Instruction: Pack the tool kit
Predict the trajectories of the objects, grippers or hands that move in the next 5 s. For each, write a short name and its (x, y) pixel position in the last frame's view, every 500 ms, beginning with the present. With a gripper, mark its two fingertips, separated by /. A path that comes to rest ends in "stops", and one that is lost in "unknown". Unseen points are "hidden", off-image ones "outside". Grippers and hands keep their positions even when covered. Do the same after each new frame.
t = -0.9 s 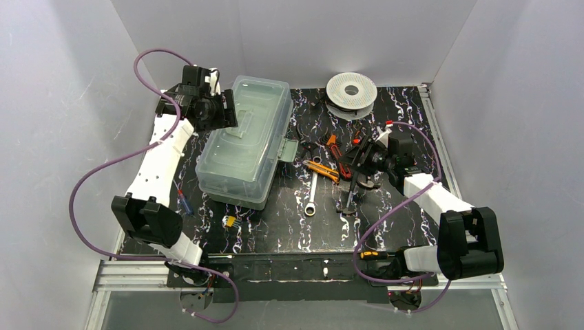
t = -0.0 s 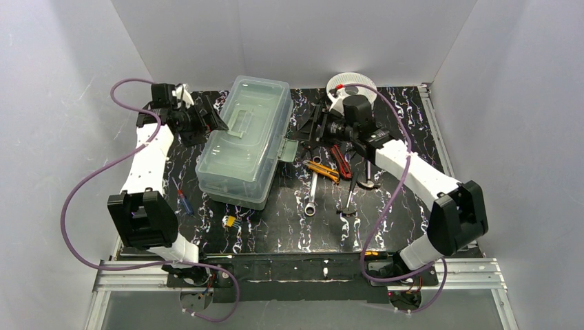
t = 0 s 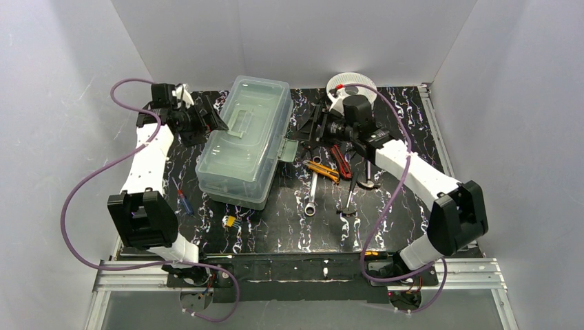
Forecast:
green toolbox with clear lid: (245, 142) (251, 143) (256, 144) (259, 145) (259, 145) (259, 145) (259, 145) (259, 145) (259, 145) (266, 151) (274, 159)
robot's left gripper: (209, 139)/(229, 128) (224, 142)/(231, 137) (228, 146)/(232, 141) (225, 156)/(230, 146) (225, 133)/(242, 125) (221, 140)/(239, 131) (228, 133)/(232, 130) (224, 143)/(231, 134) (223, 133)/(237, 128) (233, 141)/(242, 135) (243, 155)/(252, 151)
robot's right gripper: (292, 136)/(305, 141) (282, 144)/(294, 150) (284, 139)/(297, 144) (288, 133)/(301, 140) (286, 132)/(299, 139) (285, 133)/(298, 139) (287, 131)/(300, 138) (298, 131)/(310, 138) (276, 121)/(292, 122) (256, 112)/(272, 113) (243, 127)/(258, 127)

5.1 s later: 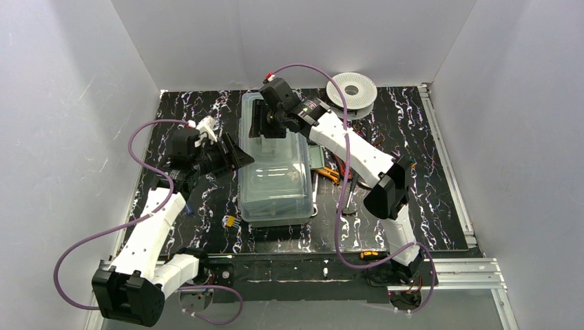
green toolbox with clear lid: (275, 160) (275, 160) (275, 160) (275, 160) (275, 160) (275, 160) (271, 156) (268, 153) (265, 149) (261, 148) (254, 149)
robot's left gripper: (242, 164)/(254, 160) (231, 164)/(239, 158) (232, 159)/(239, 154) (234, 140)/(242, 132) (255, 134)/(264, 127) (260, 132)/(264, 130) (263, 131)/(264, 130) (250, 116)/(250, 116) (237, 117)/(238, 117) (229, 117)/(229, 116) (188, 126)/(189, 126)
robot's right gripper: (249, 136)/(265, 137) (244, 143)/(260, 147) (246, 143)/(255, 149) (248, 142)/(254, 147) (250, 142)/(255, 147) (256, 142)/(266, 147) (301, 129)/(313, 135) (313, 146)/(327, 151) (303, 124)/(317, 127) (304, 130)/(306, 131) (304, 130)/(304, 131)

